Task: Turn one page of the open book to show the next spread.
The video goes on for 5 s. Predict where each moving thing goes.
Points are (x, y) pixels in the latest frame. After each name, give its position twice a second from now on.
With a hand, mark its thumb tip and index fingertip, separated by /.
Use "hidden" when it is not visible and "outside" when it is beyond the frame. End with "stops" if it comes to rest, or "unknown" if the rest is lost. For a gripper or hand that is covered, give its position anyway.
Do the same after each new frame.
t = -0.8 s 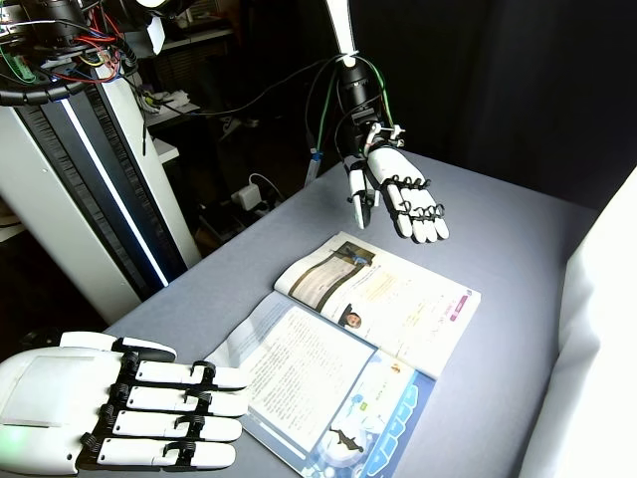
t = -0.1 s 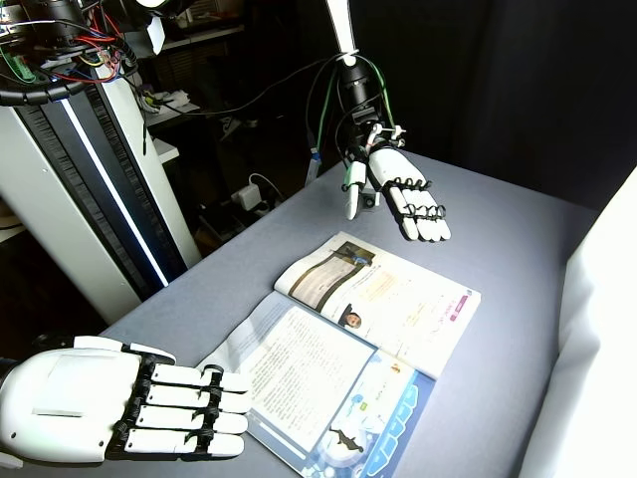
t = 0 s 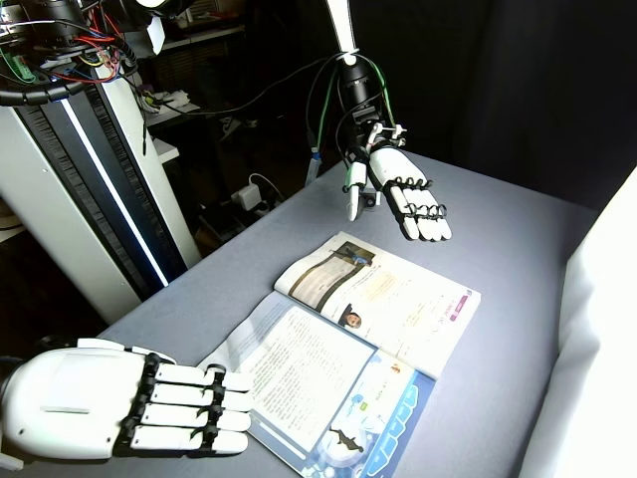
book page with blue illustration: (317, 386) (317, 386) (317, 386) (319, 384) (329, 375) (349, 351) (362, 331) (368, 318) (374, 306) (376, 301) (376, 301)
left robot hand: (176, 363)/(251, 381) (185, 362)/(258, 382) (193, 365)/(260, 382) (196, 364)/(262, 379) (207, 350)/(275, 367) (234, 326)/(304, 341) (261, 291)/(328, 294) (282, 247)/(346, 235) (302, 204)/(363, 177) (290, 189)/(343, 165) (265, 259)/(338, 246)
right robot hand: (352, 219)/(414, 238) (354, 221)/(416, 236) (355, 219)/(417, 234) (355, 218)/(417, 233) (359, 216)/(422, 228) (363, 211)/(426, 222) (365, 206)/(426, 220) (365, 200)/(425, 221) (366, 194)/(424, 222) (376, 206)/(429, 212) (374, 206)/(429, 208)

